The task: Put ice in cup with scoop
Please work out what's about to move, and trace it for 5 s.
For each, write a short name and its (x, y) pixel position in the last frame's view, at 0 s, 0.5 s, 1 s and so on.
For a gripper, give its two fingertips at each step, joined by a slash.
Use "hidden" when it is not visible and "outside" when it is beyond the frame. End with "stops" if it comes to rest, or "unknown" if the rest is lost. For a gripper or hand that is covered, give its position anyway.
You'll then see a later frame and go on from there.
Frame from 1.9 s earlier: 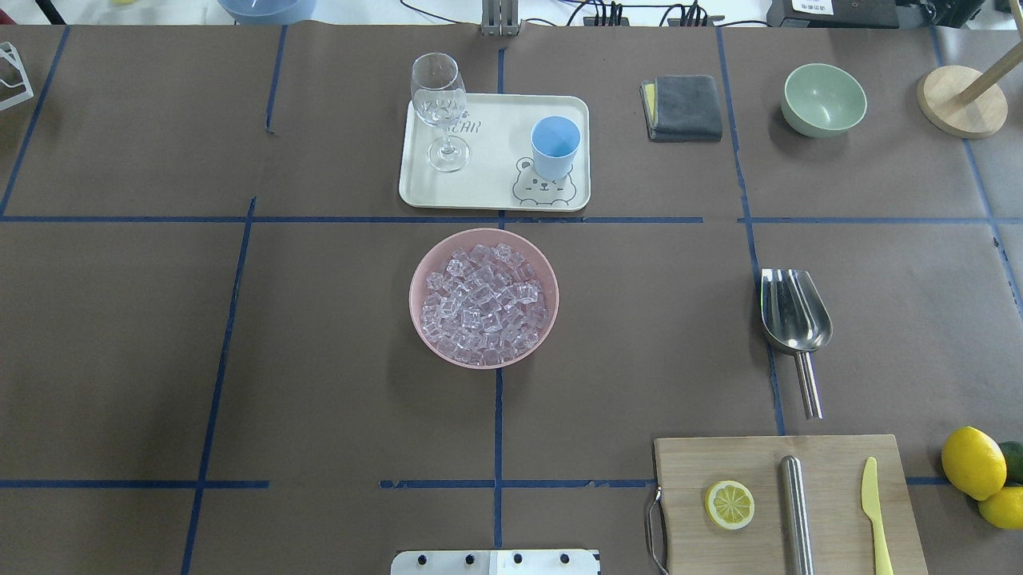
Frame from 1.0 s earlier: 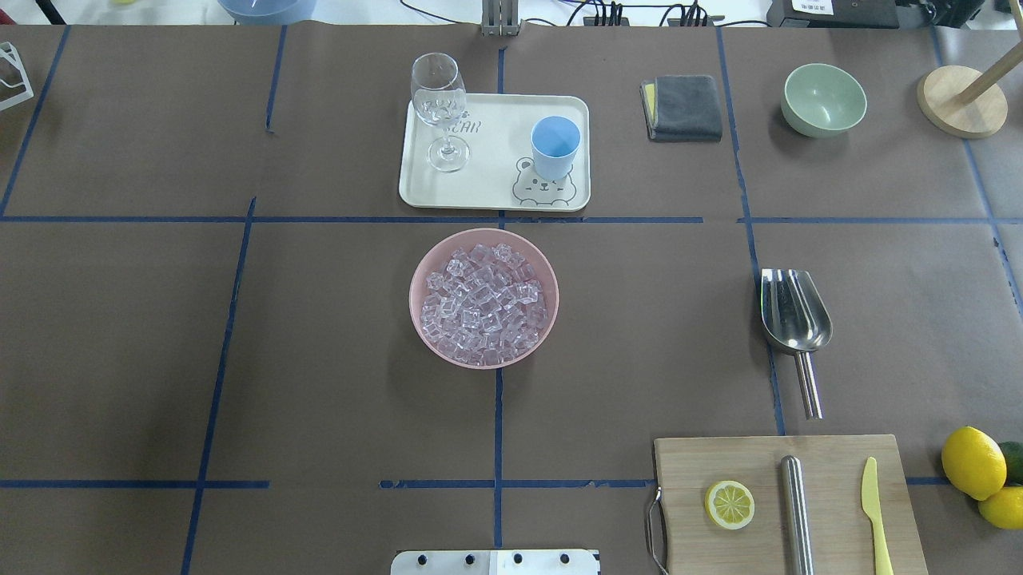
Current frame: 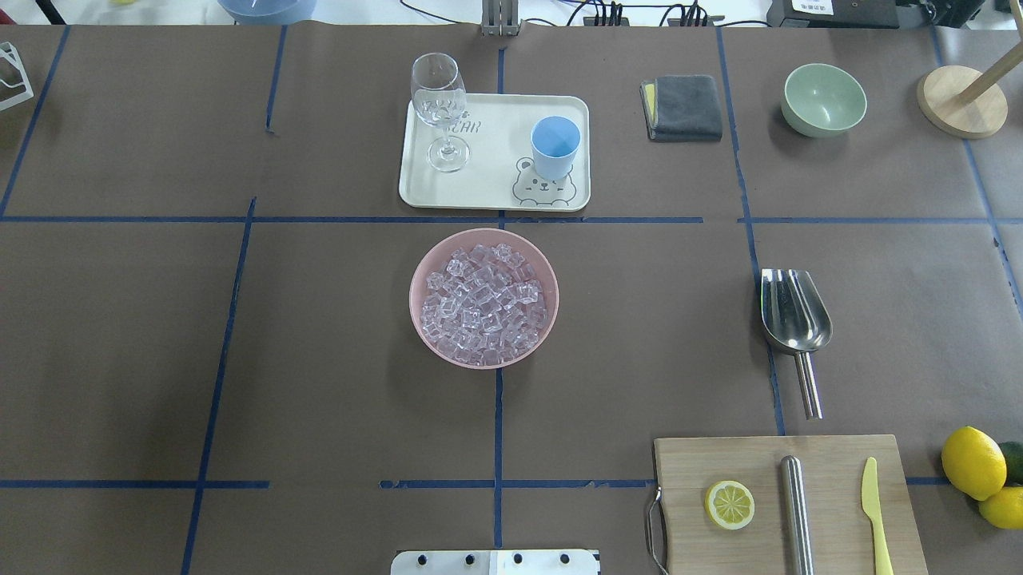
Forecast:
robot's left gripper: outside outside outside outside/(27, 192) (155, 194)/(163, 247) (282, 239)/(286, 295) (363, 263)/(362, 319) (398, 269)/(398, 325) (412, 275)/(413, 331) stops
robot's right gripper: outside outside outside outside outside outside (1010, 249)/outside (971, 244)/outside (933, 249)/(993, 241) (842, 270)/(903, 269) (792, 329)/(855, 333)

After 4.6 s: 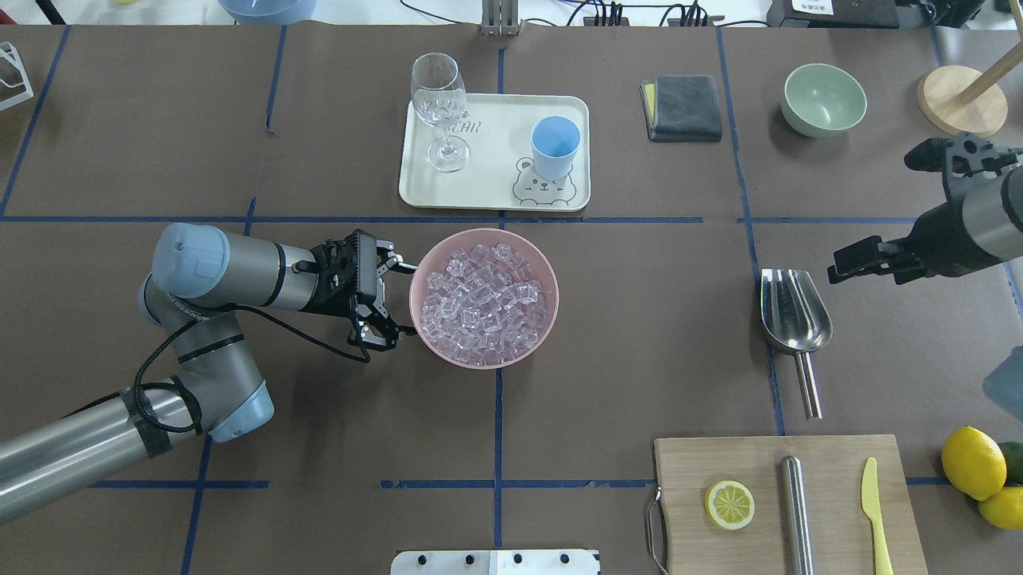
metal scoop: (796, 324) (796, 324) (796, 324) (793, 321) (788, 314) (783, 307) (757, 290) (725, 276) (677, 274) (636, 282) (600, 294)
robot's right gripper: (832, 277)/(892, 277) (788, 339)/(851, 344) (781, 385)/(842, 389) (781, 402)/(833, 405) (780, 409)/(822, 410) (791, 405)/(805, 405) (788, 373)/(801, 367) (783, 357)/(793, 348) (744, 351)/(755, 341) (691, 356)/(703, 344) (675, 371)/(686, 357)

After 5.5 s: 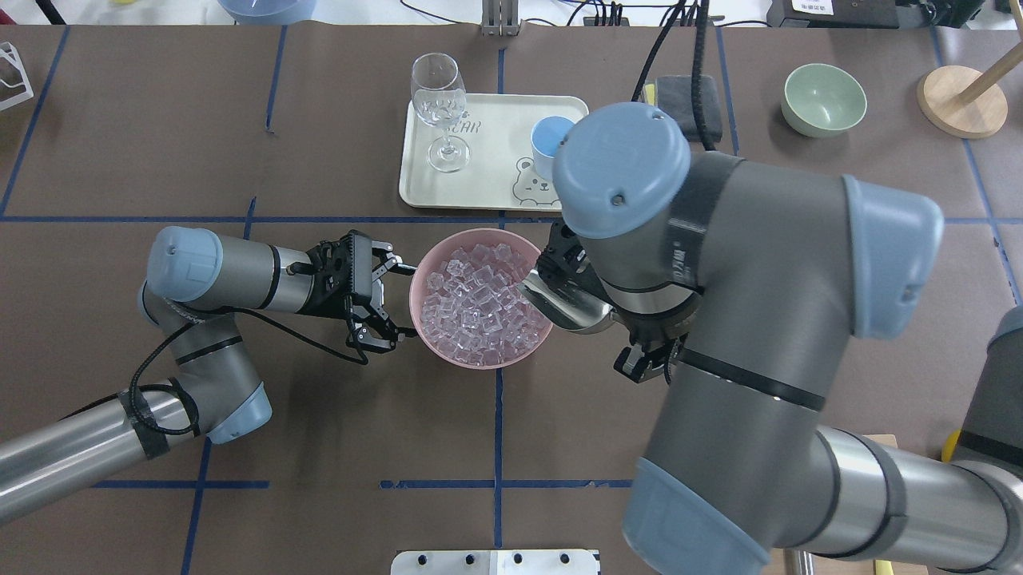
metal scoop: (580, 305) hidden hidden hidden hidden hidden hidden hidden (504, 323) (499, 317) (493, 309)
portion of clear ice cubes: (481, 303) (481, 303) hidden hidden hidden hidden (454, 297) (453, 296) (456, 297) (460, 296) (464, 295)
robot's right gripper: (671, 359)/(681, 343) (645, 351)/(654, 334) (629, 354)/(637, 337) (627, 353)/(635, 336) (617, 351)/(624, 335) (597, 347)/(604, 331) (587, 349)/(593, 334) (580, 350)/(586, 336) (589, 355)/(594, 341) stops

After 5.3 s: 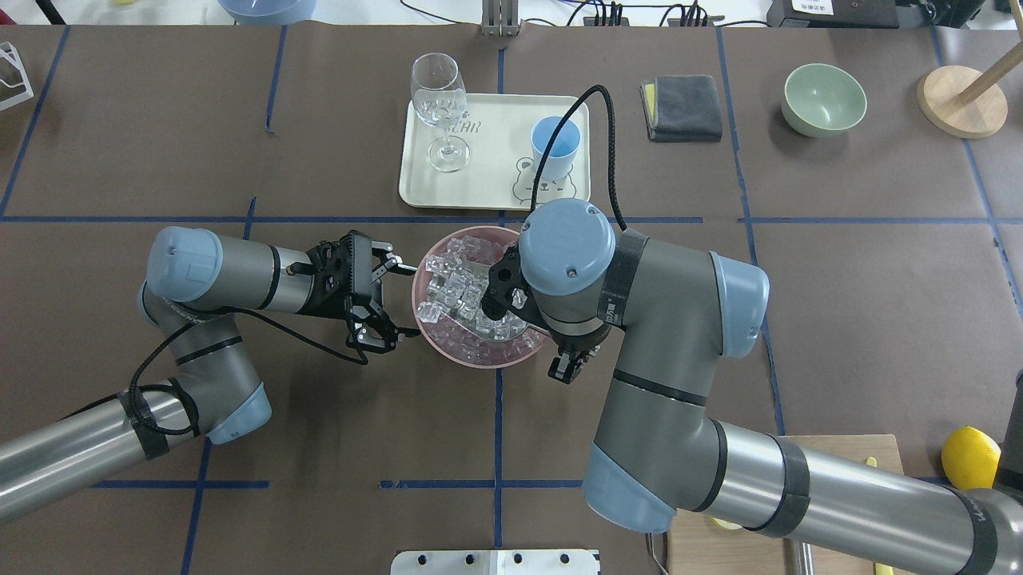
metal scoop: (489, 305) (488, 288) (501, 261) (536, 220) (554, 190) (571, 161) hidden hidden hidden hidden hidden
portion of clear ice cubes: (467, 294) (470, 278) (487, 251) (527, 207) (545, 179) (563, 151) hidden hidden hidden hidden hidden
robot's right gripper: (579, 358)/(585, 344) (574, 355)/(580, 341) (580, 336)/(589, 324) (601, 314)/(615, 305) (626, 278)/(641, 270) (624, 239)/(638, 231) (635, 218)/(648, 209) (674, 205)/(686, 194) (701, 188)/(712, 175) stops

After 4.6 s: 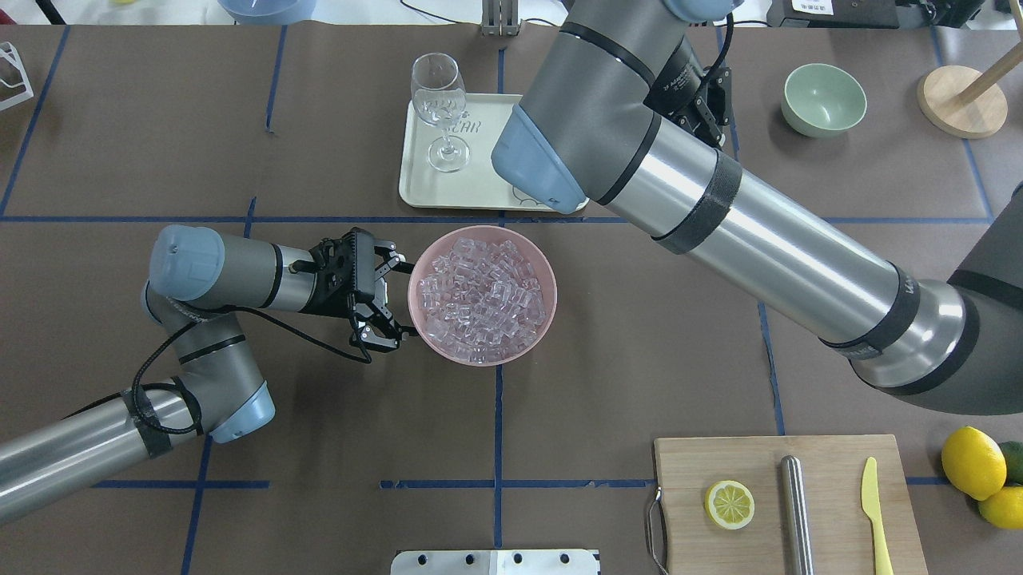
robot's right gripper: (708, 183)/(718, 170) (708, 183)/(718, 170) (708, 178)/(718, 164) (709, 149)/(716, 134) (709, 145)/(716, 130) (711, 145)/(719, 131) (720, 146)/(728, 131) (728, 140)/(737, 126) (747, 132)/(756, 118) (828, 151)/(839, 141) (910, 225)/(925, 217)

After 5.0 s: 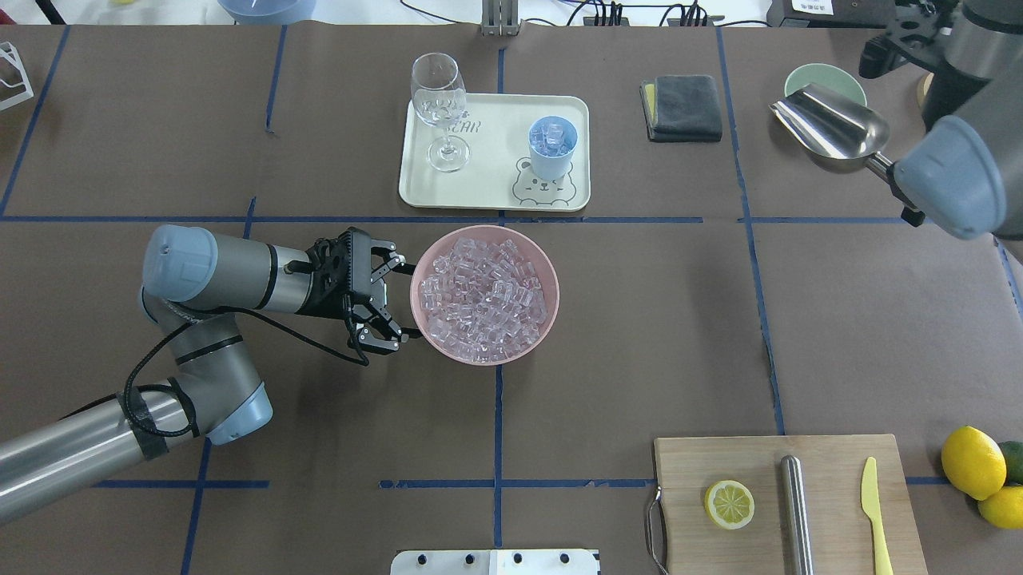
metal scoop: (842, 133) (865, 173) (889, 213) (865, 261) (827, 299) (813, 305) (804, 305) stops
robot's right gripper: (908, 223)/(923, 215) (936, 263)/(952, 259) (916, 310)/(932, 308) (875, 355)/(890, 354) (833, 393)/(848, 393) (807, 400)/(821, 400) (792, 397)/(810, 397) (769, 377)/(828, 379) (793, 314)/(854, 317) (887, 260)/(951, 249) outside

